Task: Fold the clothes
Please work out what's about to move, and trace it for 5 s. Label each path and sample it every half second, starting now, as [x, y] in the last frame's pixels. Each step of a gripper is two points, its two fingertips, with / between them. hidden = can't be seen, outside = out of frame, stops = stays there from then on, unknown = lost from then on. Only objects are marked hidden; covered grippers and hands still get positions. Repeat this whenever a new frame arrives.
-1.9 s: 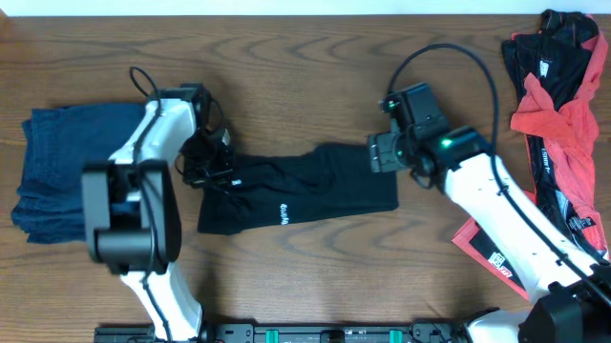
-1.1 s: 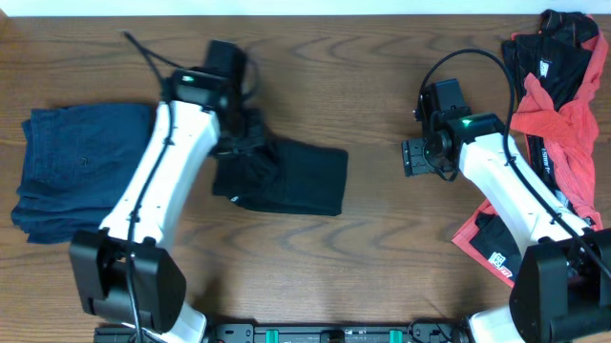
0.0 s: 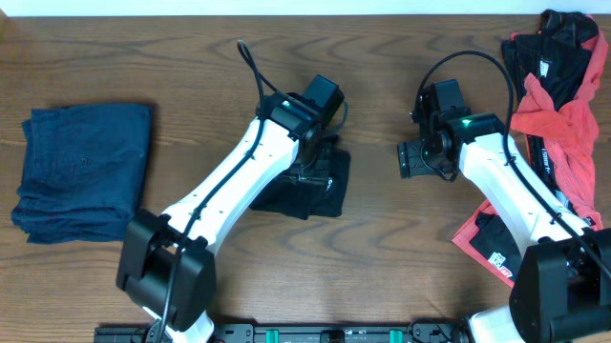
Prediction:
black shirt with white logo: [300, 179] [300, 178] [300, 178] [301, 178] [303, 179] [303, 179] [303, 179] [314, 173] [334, 163] stops
robot's left gripper: [297, 171]/[318, 174] [218, 123]/[245, 120] [224, 141]/[248, 137] [244, 161]/[266, 159] [247, 163]/[269, 160] [247, 163]/[269, 161] [247, 163]/[269, 161] [247, 168]/[269, 165] [248, 169]/[269, 166] [264, 127]/[288, 124] [283, 130]/[308, 129]
robot's right gripper: [404, 163]/[440, 160] [355, 161]/[383, 150] [330, 171]/[355, 160] [362, 156]/[362, 156] [363, 159]/[375, 158] [344, 158]/[365, 155] [340, 153]/[360, 151] [354, 142]/[354, 142] [374, 131]/[385, 130] [380, 155]/[410, 153] [366, 192]/[392, 191]

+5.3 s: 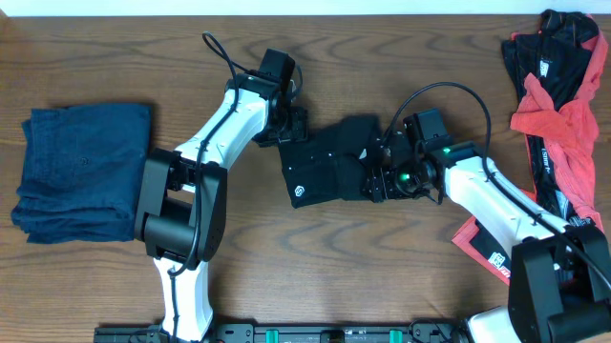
black shirt with white logo: [334, 163] [331, 165] [327, 168] [322, 170] [318, 172] [318, 172] [300, 164] [271, 151] [241, 137] [170, 124] [105, 129]
robot's left gripper: [282, 135]/[307, 134] [280, 148]/[304, 146] [282, 154]/[305, 153] [270, 199]/[287, 196] [241, 149]/[282, 141] [259, 141]/[297, 142] [276, 153]/[309, 154] [307, 160]/[309, 160] [263, 137]/[265, 137] [156, 106]/[159, 105] [76, 109]/[78, 107]
robot's right gripper: [362, 190]/[387, 188] [369, 195]/[369, 195] [393, 162]/[393, 162] [406, 149]/[411, 149] [399, 163]/[416, 162] [398, 165]/[419, 164] [398, 166]/[419, 165] [398, 166]/[419, 166] [400, 168]/[421, 167] stops

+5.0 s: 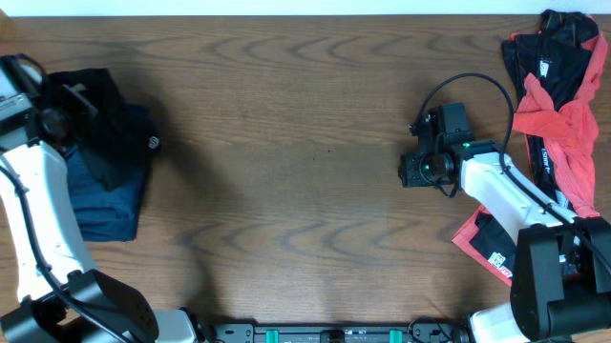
black shirt with white logo: [105, 129] [88, 138] [83, 155] stops
robot's left gripper: [76, 109]/[78, 107] [52, 125]/[53, 122] [30, 162]/[60, 122] [58, 147]/[89, 109] [216, 100]/[262, 98] [199, 133]/[249, 132] [164, 170]/[220, 168] [161, 183]/[217, 181] stops
robot's right gripper: [401, 172]/[422, 171] [402, 176]/[423, 175] [402, 177]/[424, 176] [392, 176]/[433, 174] [393, 153]/[434, 154] [446, 135]/[497, 143] [478, 175]/[533, 190] [474, 200]/[528, 215] [471, 217]/[525, 233] [463, 209]/[513, 222] [463, 183]/[517, 188]

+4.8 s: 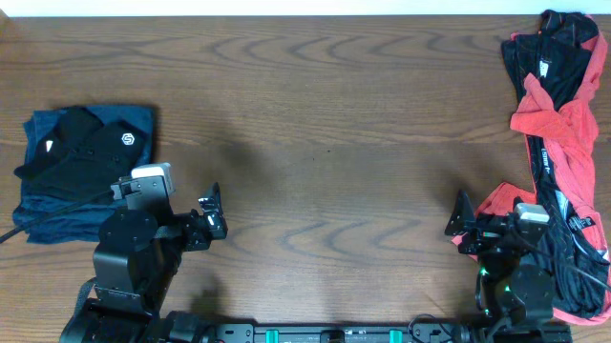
robot's left gripper: [161, 183]/[217, 181] [161, 183]/[217, 181] [161, 183]/[217, 181] [161, 183]/[217, 181] [162, 196]/[217, 193] [148, 216]/[199, 206] [155, 197]/[204, 192] [158, 192]/[208, 190] stops
robot's right gripper: [463, 190]/[515, 197] [455, 186]/[509, 188] [446, 191]/[500, 189] stops

